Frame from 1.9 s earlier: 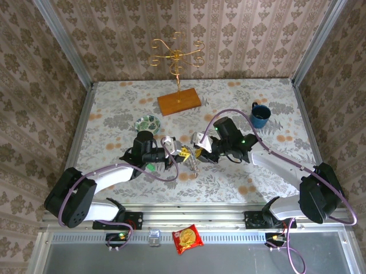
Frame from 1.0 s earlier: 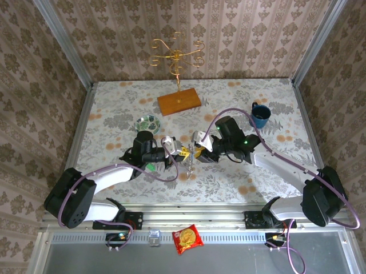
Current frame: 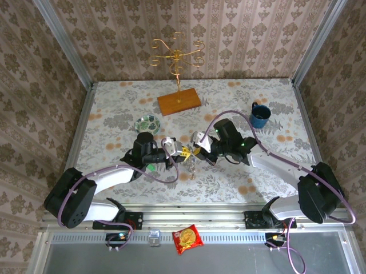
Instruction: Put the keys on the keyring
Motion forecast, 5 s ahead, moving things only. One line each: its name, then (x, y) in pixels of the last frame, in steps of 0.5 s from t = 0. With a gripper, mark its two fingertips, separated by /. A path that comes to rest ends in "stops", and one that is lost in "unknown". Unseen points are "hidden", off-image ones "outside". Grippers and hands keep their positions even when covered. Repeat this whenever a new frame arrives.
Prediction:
metal keyring disc: (192, 162) (192, 162) (190, 160) (192, 160) (192, 160) (188, 161) (183, 161) (162, 163) (180, 160) (188, 162) (188, 162)
key with green tag: (152, 168) (152, 168) (152, 168) (152, 168) (152, 168) (152, 168) (152, 168) (149, 168) (145, 169) stops
robot's left gripper: (190, 153)/(190, 153) (190, 153)/(190, 154) (190, 149)/(190, 150) (190, 150)/(190, 150) (190, 150)/(190, 150) (188, 148)/(190, 154) (170, 131)/(178, 143) (133, 121)/(148, 125) (135, 125)/(150, 129) (137, 128)/(151, 132) (143, 131)/(157, 135)
robot's right gripper: (195, 153)/(195, 153) (197, 156)/(199, 149) (192, 161)/(194, 154) (192, 156)/(194, 150) (194, 150)/(194, 150) (196, 150)/(196, 150) (194, 150)/(194, 150) (173, 152)/(173, 152) (198, 154)/(198, 154) (208, 158)/(209, 154) (204, 153)/(209, 147)

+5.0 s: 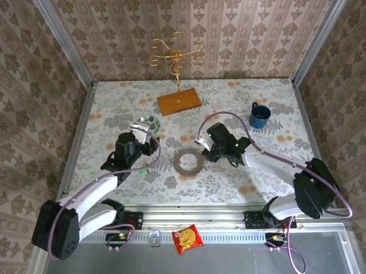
metal keyring disc: (188, 162) (188, 162) (188, 162) (188, 162) (188, 162) (189, 162) (185, 158) (182, 156) (181, 160) (181, 164) (181, 165)
robot's left gripper: (143, 131)/(156, 135) (151, 136)/(162, 139) (156, 145)/(167, 147) (154, 144)/(165, 146) (154, 144)/(165, 145) (153, 143)/(164, 144) (151, 138)/(163, 141) (150, 128)/(159, 133) (169, 140)/(171, 146) (177, 153)/(177, 158) (179, 155)/(179, 160)
robot's right gripper: (204, 153)/(209, 146) (204, 163)/(209, 161) (197, 167)/(201, 165) (201, 169)/(203, 168) (201, 169)/(202, 168) (202, 168)/(203, 168) (197, 158)/(197, 158) (189, 145)/(189, 145) (183, 150)/(183, 149) (181, 152)/(181, 152) (179, 154)/(179, 154)

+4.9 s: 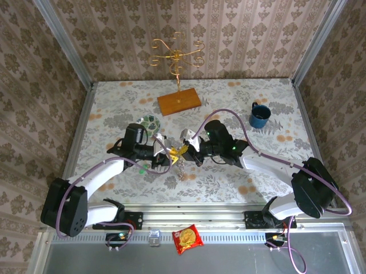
robot's right gripper: (179, 154)/(179, 154) (179, 155)/(179, 155) (189, 154)/(191, 147) (192, 159)/(193, 154) (185, 158)/(186, 152) (182, 158)/(182, 154) (181, 156)/(181, 156) (181, 157)/(181, 157) (181, 160)/(181, 160) (181, 160)/(181, 160) (185, 161)/(185, 157)

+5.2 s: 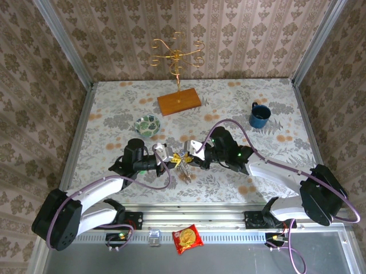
metal keyring disc: (184, 168) (183, 169) (182, 170) (179, 168) (169, 153) (144, 140) (125, 137) (125, 138) (129, 138) (134, 139) (120, 140)
key with green tag: (144, 170) (144, 170) (144, 170) (144, 170) (144, 170) (144, 170) (144, 170) (147, 171) (150, 172) (153, 174) (153, 174)
robot's left gripper: (181, 159)/(181, 160) (181, 160)/(181, 160) (181, 160)/(181, 161) (181, 160)/(181, 160) (168, 143)/(168, 144) (135, 126)/(136, 127) (111, 128)/(112, 129) (109, 130)/(110, 130) (115, 130)/(115, 130) (122, 129)/(122, 129) (109, 135)/(109, 135)
robot's right gripper: (185, 160)/(185, 157) (184, 159)/(184, 159) (183, 160)/(183, 160) (183, 159)/(183, 158) (192, 155)/(195, 150) (167, 163)/(169, 158) (148, 167)/(150, 161) (146, 167)/(147, 163) (162, 171)/(162, 171) (173, 174)/(176, 170) (155, 161)/(160, 160)

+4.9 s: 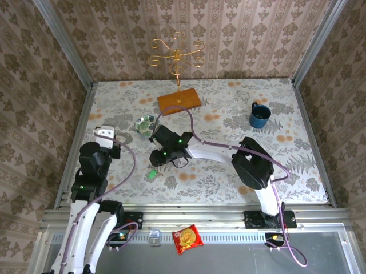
metal keyring disc: (120, 140) (119, 143) (122, 145) (123, 147) (135, 148) (159, 152) (175, 155) (182, 160) (187, 164) stops
key with green tag: (153, 174) (153, 174) (153, 174) (152, 174) (174, 170) (198, 162) (200, 159) (197, 162) (193, 161) (191, 160) (190, 160)
robot's left gripper: (111, 133)/(111, 133) (108, 138)/(109, 138) (110, 138)/(111, 138) (111, 138)/(112, 138) (126, 138)/(126, 138) (154, 142)/(155, 143) (174, 148)/(174, 148) (180, 152)/(180, 153) (184, 155)/(184, 155) stops
robot's right gripper: (154, 161)/(158, 160) (155, 165)/(161, 165) (153, 169)/(157, 169) (155, 170)/(155, 170) (173, 169)/(173, 169) (200, 158)/(200, 158) (203, 151)/(204, 151) (198, 164)/(198, 164) (192, 159)/(192, 159) (190, 158)/(190, 158) (189, 156)/(189, 156)

